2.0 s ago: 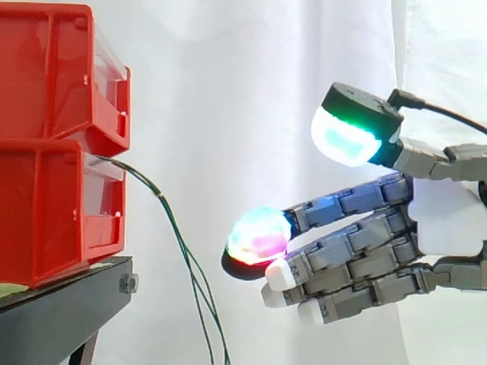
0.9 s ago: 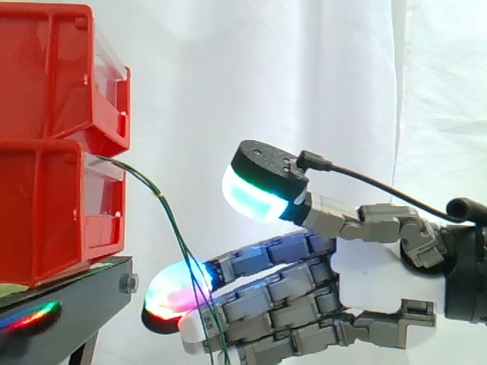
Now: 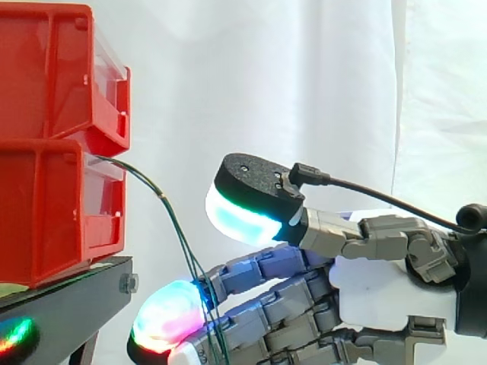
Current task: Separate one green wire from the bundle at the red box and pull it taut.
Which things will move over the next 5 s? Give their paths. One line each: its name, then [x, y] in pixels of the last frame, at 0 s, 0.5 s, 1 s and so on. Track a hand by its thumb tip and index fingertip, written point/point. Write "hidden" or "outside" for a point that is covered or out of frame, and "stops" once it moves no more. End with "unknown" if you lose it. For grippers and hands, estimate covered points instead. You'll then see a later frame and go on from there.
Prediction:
green wire with curled end: [187, 246] [196, 244] [201, 243] [212, 235] [233, 227] [246, 217] [223, 232] [234, 227] [250, 220] [259, 213] [257, 212]
green wire with yellow tape: [183, 247] [191, 246] [194, 244] [203, 238] [221, 229] [231, 221] [208, 233] [213, 232] [212, 223] [215, 219] [217, 219]
plain green wire: [186, 249] [194, 246] [199, 245] [210, 238] [231, 228] [241, 220] [219, 233] [229, 228] [242, 213] [251, 207] [247, 208]
five-fingered robot hand: [215, 214]/[145, 316] [222, 213]/[162, 309] [221, 186]/[164, 282] [206, 165]/[153, 249] [202, 167]/[162, 217] [196, 167]/[163, 199] [179, 182]/[152, 214] [176, 181]/[153, 204] [174, 168]/[153, 184] [175, 161]/[160, 176] [181, 154]/[172, 181]

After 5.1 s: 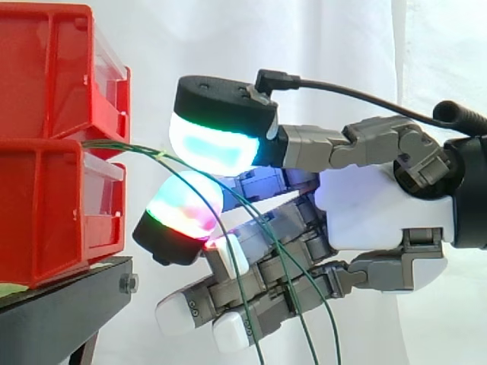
green wire with curled end: [256, 212] [257, 213] [270, 207] [303, 192] [319, 189] [324, 189] [327, 189] [331, 189] [336, 192] [336, 198] [335, 198]
green wire with yellow tape: [218, 220] [219, 221] [234, 215] [271, 201] [277, 191] [276, 185] [258, 192] [229, 203] [215, 208] [210, 213] [206, 215]
plain green wire: [246, 208] [247, 210] [260, 204] [291, 189] [293, 172] [295, 166] [298, 167] [299, 166] [295, 161] [288, 174] [285, 182]
five-fingered robot hand: [182, 153]/[175, 182] [185, 160]/[176, 183] [199, 157]/[191, 179] [230, 140]/[228, 167] [236, 135]/[235, 157] [239, 136]/[232, 149] [238, 134]/[233, 147] [233, 127]/[233, 144] [233, 126]/[235, 144] [238, 129]/[237, 148] [239, 133]/[240, 152]

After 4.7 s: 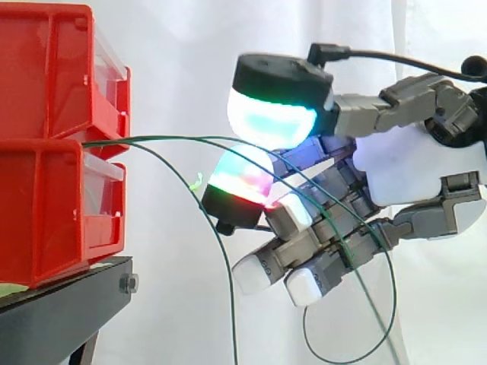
green wire with curled end: [336, 200] [334, 196] [324, 189] [310, 180] [301, 165] [296, 183] [281, 199] [270, 236] stops
green wire with yellow tape: [206, 215] [206, 215] [205, 216] [204, 217] [207, 215] [203, 219] [206, 221] [201, 222] stops
plain green wire: [286, 184] [285, 181] [285, 181] [286, 181] [285, 179] [276, 202] [265, 215] [220, 224] [208, 225] stops
five-fingered robot hand: [240, 131]/[239, 151] [238, 134]/[241, 152] [237, 136]/[242, 153] [237, 137]/[243, 152] [237, 123]/[242, 137] [247, 153]/[253, 167] [261, 186]/[265, 198] [285, 234]/[285, 251] [288, 238]/[288, 256] stops

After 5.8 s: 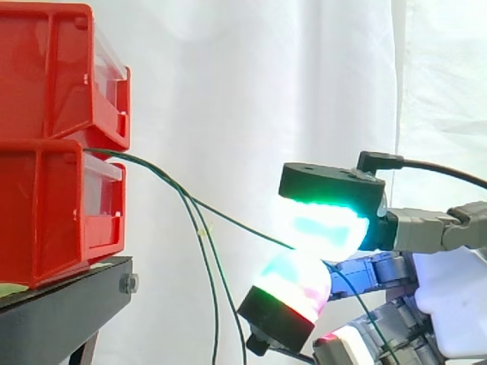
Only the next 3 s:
robot's hand: [361, 304] [367, 306] [368, 307] [369, 308] [371, 309] [375, 310] [378, 312]

